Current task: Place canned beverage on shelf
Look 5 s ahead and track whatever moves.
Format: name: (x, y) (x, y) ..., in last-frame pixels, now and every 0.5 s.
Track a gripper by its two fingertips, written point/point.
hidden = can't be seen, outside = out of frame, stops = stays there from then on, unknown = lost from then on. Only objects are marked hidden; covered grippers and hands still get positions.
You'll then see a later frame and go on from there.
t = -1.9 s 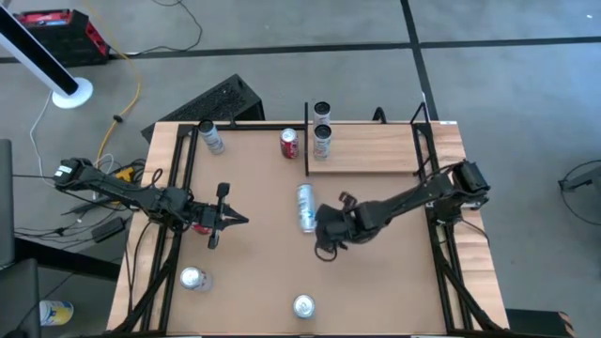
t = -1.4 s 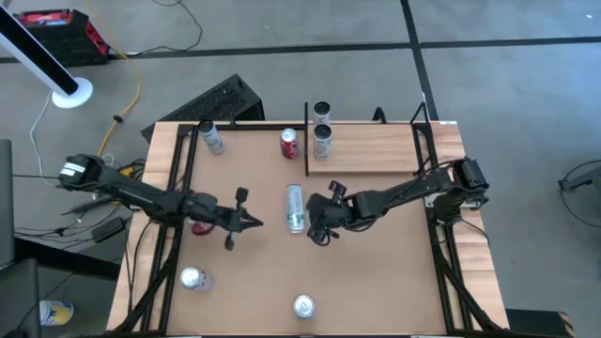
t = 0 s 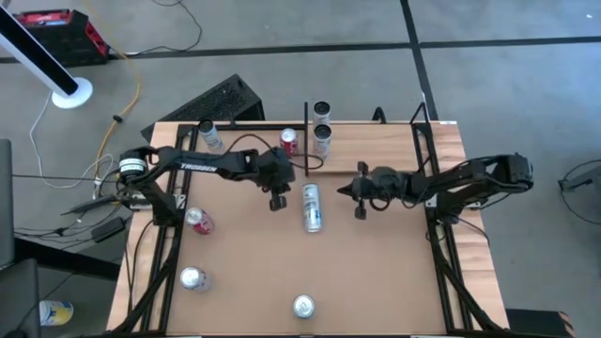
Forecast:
slim silver and blue can: (312, 207) (318, 207) (327, 207) (336, 206) (343, 206) (341, 206) (336, 206) (333, 208) (338, 195) (345, 193) (346, 199)
robot's left gripper: (291, 190)/(291, 190) (298, 193)/(298, 193) (301, 206)/(301, 206) (303, 203)/(303, 203) stops
robot's right gripper: (337, 191)/(337, 190) (336, 195)/(336, 195) (340, 208)/(340, 207) (346, 195)/(347, 194) (350, 185)/(352, 183) (350, 189)/(364, 183) (328, 199)/(346, 194) (321, 206)/(337, 201) (328, 195)/(341, 187) (339, 189)/(354, 182) (332, 192)/(352, 183)

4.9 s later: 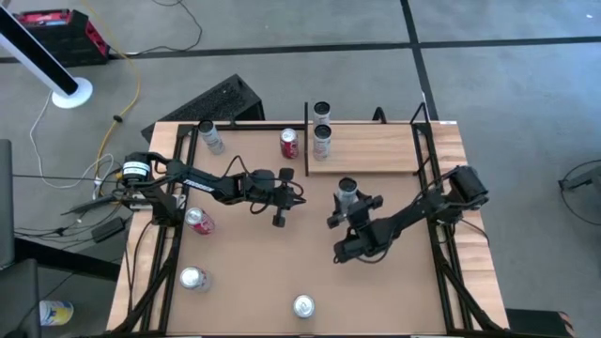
slim silver and blue can: (347, 196) (345, 208) (345, 208) (345, 208) (345, 208) (345, 208) hidden hidden hidden hidden hidden
robot's right gripper: (334, 192)/(351, 184) (325, 191)/(347, 180) (322, 207)/(331, 184) (342, 206)/(343, 183) (333, 203)/(347, 189) (335, 213)/(350, 196) (344, 209)/(355, 196) (336, 233)/(332, 216) (339, 238)/(326, 223) (339, 237)/(328, 218) (346, 230)/(343, 207)

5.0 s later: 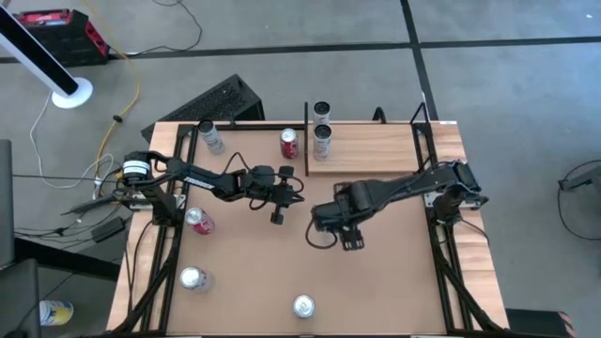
robot's right gripper: (346, 230)/(343, 207) (346, 236)/(360, 219) (324, 230)/(343, 219) (325, 225)/(345, 214) (323, 230)/(342, 218) (323, 233)/(340, 220) (332, 239)/(337, 223) (343, 243)/(330, 231) (342, 242)/(324, 233) (334, 246)/(316, 230) (330, 251)/(321, 228)

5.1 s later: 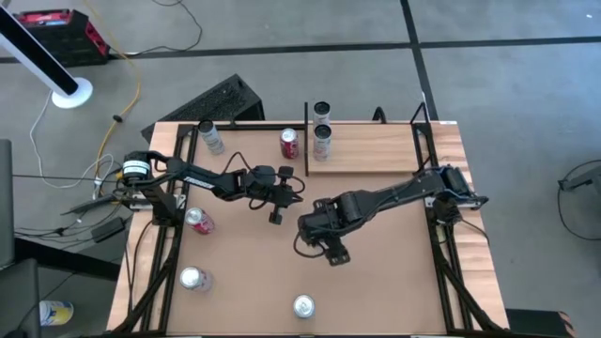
slim silver and blue can: hidden (331, 232) (331, 234) (331, 236) (331, 237) (333, 227) (343, 193) (358, 155) (362, 140) (359, 140) (357, 142)
robot's right gripper: (327, 251)/(321, 227) (315, 244)/(326, 224) (323, 237)/(339, 221) (324, 238)/(344, 225) (323, 241)/(342, 228) (328, 239)/(340, 228) (353, 201)/(358, 185) (365, 156)/(365, 141) (368, 146)/(369, 132) (364, 145)/(365, 129) (363, 146)/(362, 128)

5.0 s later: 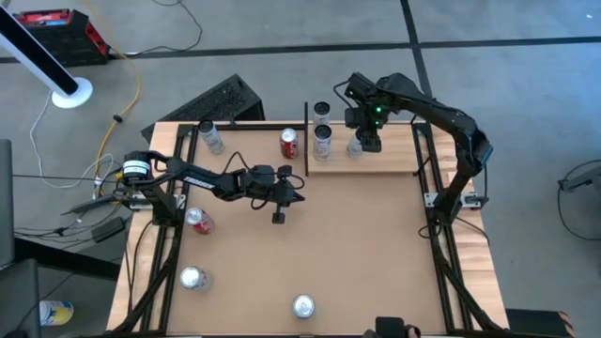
slim silver and blue can: (357, 142) (359, 139) (359, 137) (359, 135) (358, 134) (356, 132) (353, 129) (350, 127) (349, 126) stops
robot's right gripper: (363, 146)/(362, 128) (365, 138)/(365, 120) (371, 135)/(373, 116) (377, 147)/(384, 134) (368, 149)/(368, 148) (365, 137)/(366, 137) (365, 142)/(365, 142) (357, 136)/(357, 135) (349, 136)/(349, 136) (348, 138)/(348, 138) (350, 132)/(350, 132)

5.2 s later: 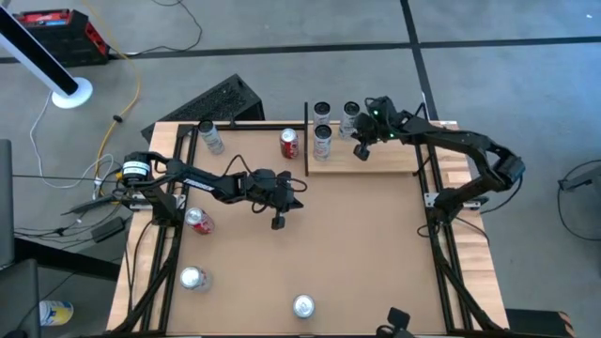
slim silver and blue can: (211, 137) (211, 137) (211, 137) (211, 137) (211, 137) (211, 137) (214, 139) (234, 152) (277, 181) (324, 185) (346, 169)
robot's left gripper: (304, 206)/(304, 206) (282, 183)/(282, 183) (224, 131)/(224, 131) (204, 115)/(213, 117) (200, 118)/(220, 120) (203, 124)/(222, 127) (204, 127)/(219, 129) (225, 134)/(237, 137) (270, 167)/(280, 175) (330, 165)/(338, 177) (343, 140)/(351, 151)
robot's right gripper: (350, 136)/(350, 136) (342, 174)/(342, 174) (334, 216)/(334, 215) (337, 216)/(337, 216) (339, 218)/(339, 217) (339, 218)/(339, 217) (339, 218)/(339, 218) (343, 219)/(343, 218) (358, 218)/(358, 218) (360, 220)/(360, 220) (360, 214)/(360, 213)

